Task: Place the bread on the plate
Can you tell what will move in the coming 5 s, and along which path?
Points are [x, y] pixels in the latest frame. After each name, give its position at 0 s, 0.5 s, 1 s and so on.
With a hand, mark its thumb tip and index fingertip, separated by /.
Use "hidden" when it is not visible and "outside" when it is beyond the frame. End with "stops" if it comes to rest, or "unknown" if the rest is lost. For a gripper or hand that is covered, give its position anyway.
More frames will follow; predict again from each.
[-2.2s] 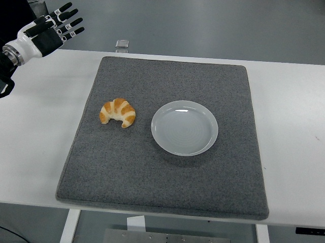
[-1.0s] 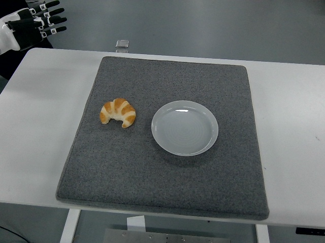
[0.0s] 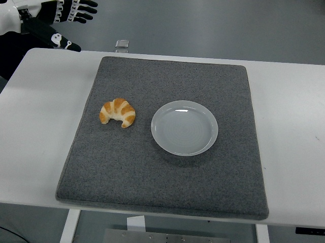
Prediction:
croissant bread: [118, 112] [118, 112] [118, 112] [118, 112] [118, 112] [118, 112] [118, 112] [117, 111] [109, 80] [109, 33] [155, 32]
black and white robot hand: [81, 50]/[97, 5] [85, 66]/[107, 23] [99, 96]/[121, 57] [113, 115]/[135, 81] [120, 122]/[141, 89] [118, 124]/[141, 94] [119, 123]/[139, 98] [120, 121]/[133, 108] [111, 89]/[124, 76] [111, 44]/[126, 28] [156, 45]/[175, 28]

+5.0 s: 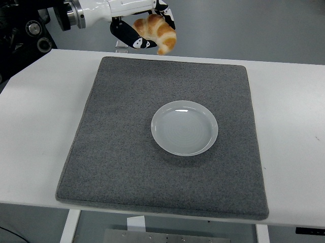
croissant bread: [155, 32] [188, 62] [190, 96] [181, 118] [178, 123] stops
black and white robot hand: [156, 45]/[175, 28] [187, 73]/[207, 60] [189, 105]/[208, 95] [181, 126]/[198, 118] [176, 132]/[199, 119] [172, 124]/[204, 97] [160, 76]/[184, 32] [133, 40]/[142, 8] [109, 18]/[106, 0] [96, 11]/[90, 0] [93, 9]/[87, 2]

